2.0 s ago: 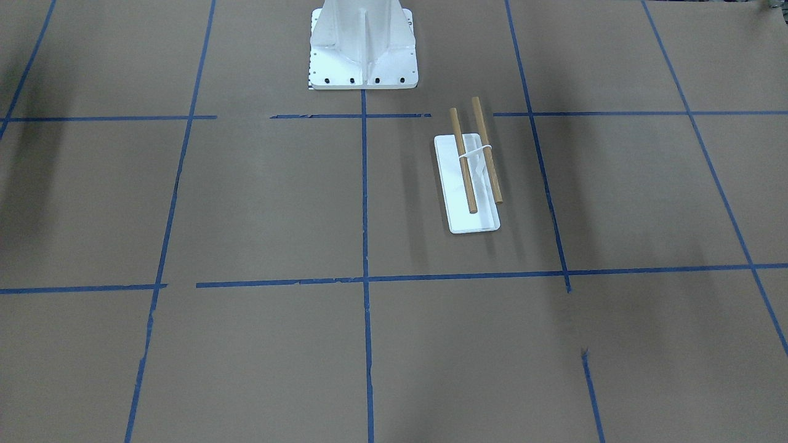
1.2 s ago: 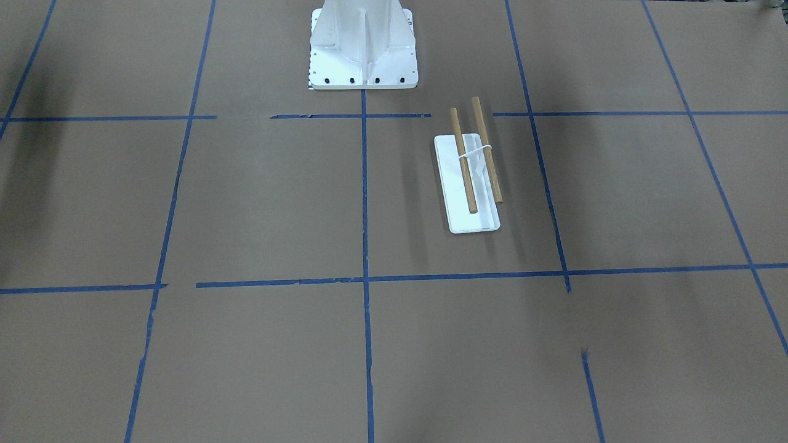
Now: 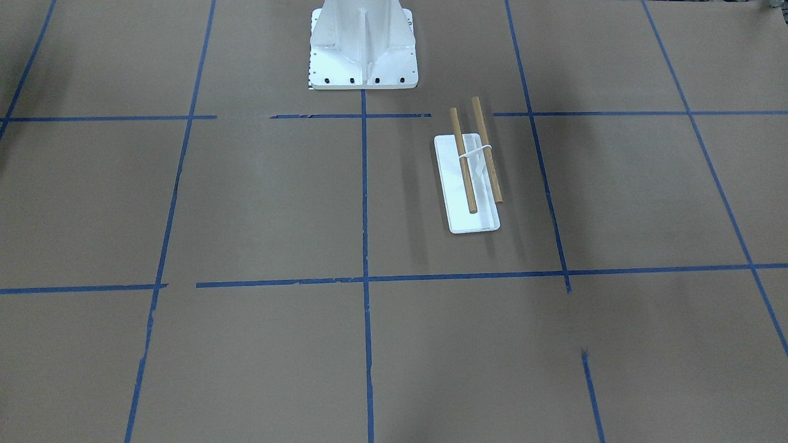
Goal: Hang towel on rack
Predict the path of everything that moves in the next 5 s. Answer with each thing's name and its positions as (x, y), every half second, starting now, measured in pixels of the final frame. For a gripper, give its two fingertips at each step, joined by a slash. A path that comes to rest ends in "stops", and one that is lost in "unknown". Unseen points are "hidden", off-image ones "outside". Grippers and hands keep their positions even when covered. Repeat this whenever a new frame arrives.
purple towel: hidden hidden hidden hidden hidden hidden hidden hidden (135, 224) (243, 204) (308, 181)
robot's left gripper: outside outside outside outside outside outside outside outside (738, 199)/(686, 167) (583, 185)/(543, 151) (491, 186)/(450, 170)
robot's right gripper: outside outside outside outside outside outside outside outside (124, 185)/(122, 186) (246, 165)/(244, 166) (306, 132)/(305, 133)

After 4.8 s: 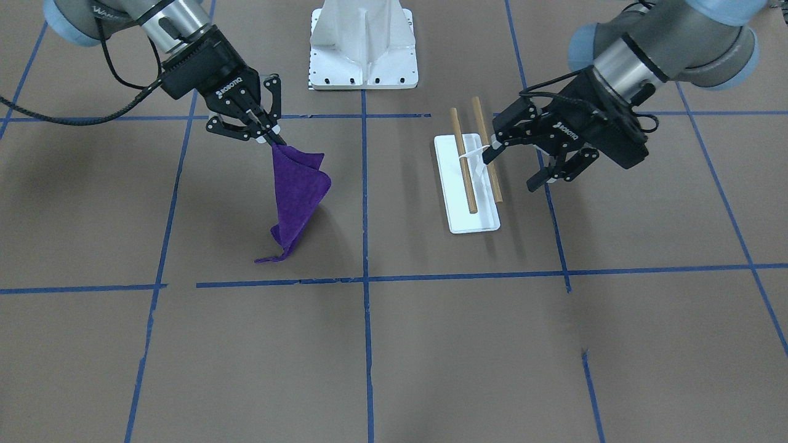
purple towel: (297, 193) (320, 169) (343, 145) (348, 138) (347, 139) (345, 140) (343, 143) (340, 146) (338, 149) stops
robot's left gripper: (526, 187)/(485, 161) (467, 185)/(432, 176) (410, 170)/(378, 167) (383, 152)/(348, 147) (371, 139)/(338, 134) (355, 136)/(349, 135) (353, 133)/(353, 133) (364, 139)/(364, 139) (384, 140)/(362, 132) (388, 135)/(353, 133) (376, 130)/(349, 139)
robot's right gripper: (284, 149)/(283, 150) (321, 113)/(319, 114) (343, 90)/(341, 92) (347, 86)/(346, 88) (348, 83)/(346, 85) (348, 85)/(346, 87) (346, 87)/(345, 88) (342, 92)/(340, 93) (334, 100)/(332, 102) stops

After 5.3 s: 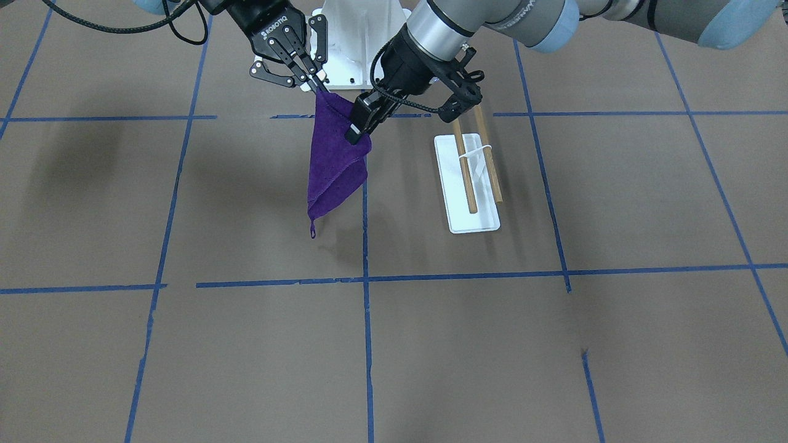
purple towel: (334, 155) (355, 163) (375, 170) (399, 173) (427, 169) (454, 166) (463, 164) stops
robot's left gripper: (361, 135)/(349, 141) (357, 139)/(356, 139) (370, 148)/(370, 148) (407, 137)/(406, 137) (472, 131)/(471, 131) (518, 139)/(517, 138) (541, 154)/(540, 154) (588, 178)/(567, 168) (668, 180)/(624, 162) (763, 174)/(716, 162) outside
robot's right gripper: (329, 101)/(327, 102) (330, 100)/(328, 102) (332, 106)/(310, 121) (289, 140)/(239, 161) (200, 195)/(147, 212) (112, 217)/(56, 237) (75, 227)/(18, 248) (35, 225)/outside outside outside outside

